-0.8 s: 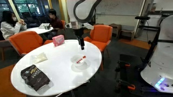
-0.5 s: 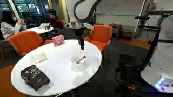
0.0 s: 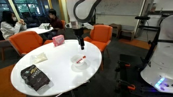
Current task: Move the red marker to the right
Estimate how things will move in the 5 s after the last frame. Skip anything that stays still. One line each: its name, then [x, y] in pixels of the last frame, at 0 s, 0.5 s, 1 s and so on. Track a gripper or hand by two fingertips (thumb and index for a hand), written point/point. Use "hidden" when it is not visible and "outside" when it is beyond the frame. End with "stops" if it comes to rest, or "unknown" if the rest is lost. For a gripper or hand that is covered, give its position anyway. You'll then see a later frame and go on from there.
red marker: [81, 60] [81, 60] [81, 60] [81, 60] [81, 60] [81, 59] [81, 59] [80, 57] [79, 52] [79, 48] [78, 48]
hand on the left: [21, 20]/[23, 20] [21, 20]/[23, 20] [21, 20]/[23, 20] [21, 20]/[23, 20] [20, 20]/[22, 20] [19, 19]/[21, 18] [17, 19]/[20, 18] [14, 18]/[16, 18] [15, 19]/[17, 19] [16, 19]/[18, 20] [16, 19]/[19, 20]
hand on the right: [22, 20]/[22, 19] [22, 20]/[22, 19] [22, 20]/[22, 19] [22, 20]/[22, 19] [21, 20]/[22, 19] [21, 19]/[20, 18] [19, 19]/[19, 18] [16, 19]/[15, 18] [17, 20]/[17, 18] [18, 20]/[18, 19] [18, 20]/[18, 19]
gripper: [80, 44]/[82, 49] [80, 45]/[82, 50] [76, 51]/[78, 56] [77, 55]/[79, 60] [80, 56]/[82, 60] [82, 57]/[83, 60] [82, 59]/[82, 60] [81, 57]/[82, 58] [82, 52]/[83, 52] [80, 47]/[80, 48] [80, 47]/[79, 48]

